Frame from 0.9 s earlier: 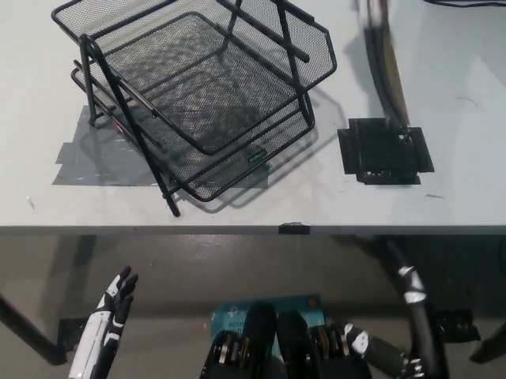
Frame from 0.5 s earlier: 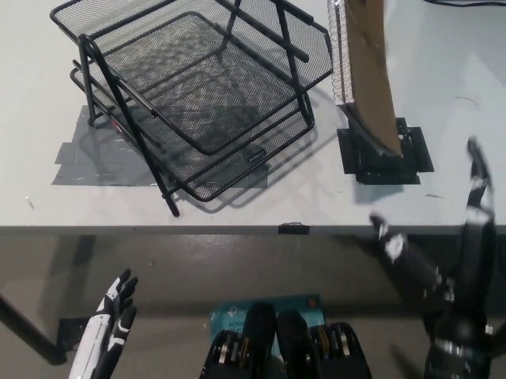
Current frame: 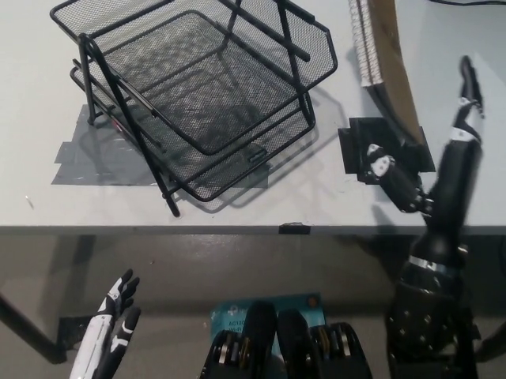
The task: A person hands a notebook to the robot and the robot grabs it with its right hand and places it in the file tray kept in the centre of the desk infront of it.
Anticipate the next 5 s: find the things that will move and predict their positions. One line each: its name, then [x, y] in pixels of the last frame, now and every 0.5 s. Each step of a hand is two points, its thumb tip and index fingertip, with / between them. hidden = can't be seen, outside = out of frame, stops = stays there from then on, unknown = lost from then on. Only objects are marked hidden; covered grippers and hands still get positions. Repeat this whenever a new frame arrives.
brown spiral notebook: [384, 46] [383, 36] [382, 35] [393, 39] [416, 37] [431, 33] hidden [330, 25] [284, 53] [263, 71] [245, 69]
left robot hand: [138, 309]/[131, 270] [142, 297]/[135, 257] [140, 293]/[138, 254] [142, 291]/[140, 251] [146, 293]/[143, 251] [148, 296]/[146, 253] [149, 302]/[147, 260] [149, 309]/[148, 265] [151, 309]/[150, 266] [152, 309]/[152, 266] [154, 310]/[155, 266]
right robot hand: [370, 147]/[466, 57] [322, 118]/[405, 32] [335, 91]/[417, 11] [367, 75]/[419, 37] [399, 64]/[436, 59] [446, 41]/[474, 39] [488, 10]/[504, 3] [394, 68]/[415, 16] [340, 89]/[352, 39] [319, 99]/[329, 56] [302, 94]/[312, 53]

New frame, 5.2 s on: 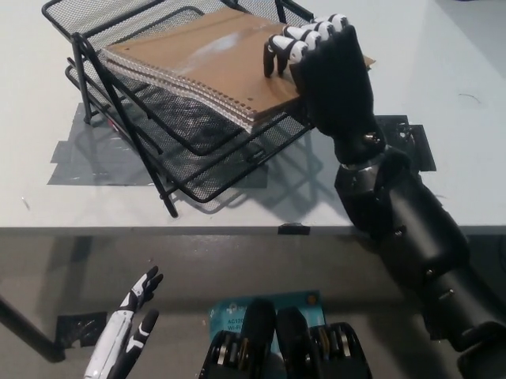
brown spiral notebook: [237, 64] [241, 49] [229, 51] [208, 39] [200, 34] [204, 49] [214, 51] [219, 57] [222, 61] stops
left robot hand: [155, 310]/[157, 267] [157, 311]/[158, 266] [158, 310]/[159, 266] [161, 307]/[162, 263] [163, 307]/[163, 262] [169, 307]/[165, 261] [175, 307]/[165, 260] [177, 306]/[166, 260] [176, 306]/[166, 260] [171, 306]/[167, 262] [166, 307]/[166, 265]
right robot hand: [294, 88]/[305, 47] [287, 79]/[296, 38] [274, 81]/[281, 40] [250, 66]/[258, 26] [238, 63]/[232, 14] [236, 83]/[221, 13] [260, 85]/[261, 0] [298, 84]/[292, 0] [323, 91]/[317, 9] [377, 134]/[375, 44] [402, 256]/[412, 139]

